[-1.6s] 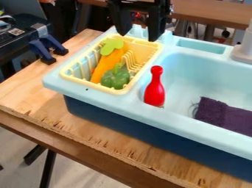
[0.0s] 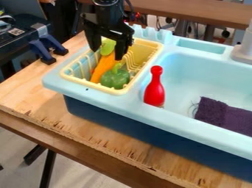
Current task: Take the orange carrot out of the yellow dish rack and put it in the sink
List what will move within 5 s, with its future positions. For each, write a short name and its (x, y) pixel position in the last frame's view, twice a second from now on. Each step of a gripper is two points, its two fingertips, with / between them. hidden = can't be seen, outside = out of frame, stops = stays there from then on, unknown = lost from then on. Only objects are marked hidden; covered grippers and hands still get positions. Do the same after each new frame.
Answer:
orange plush carrot: (108, 61) (109, 61) (107, 59) (119, 44) (141, 22) (178, 14) (189, 18) (185, 38) (189, 56) (182, 79) (183, 89)
black robot gripper: (95, 51)/(119, 59) (97, 63)/(121, 71) (99, 60)/(115, 67) (112, 43)/(123, 50) (133, 19)/(142, 27) (169, 13)/(177, 20) (178, 19)/(186, 26) (172, 41)/(181, 47) (176, 56)/(187, 63) (168, 77)/(184, 84) (163, 64)/(186, 72)

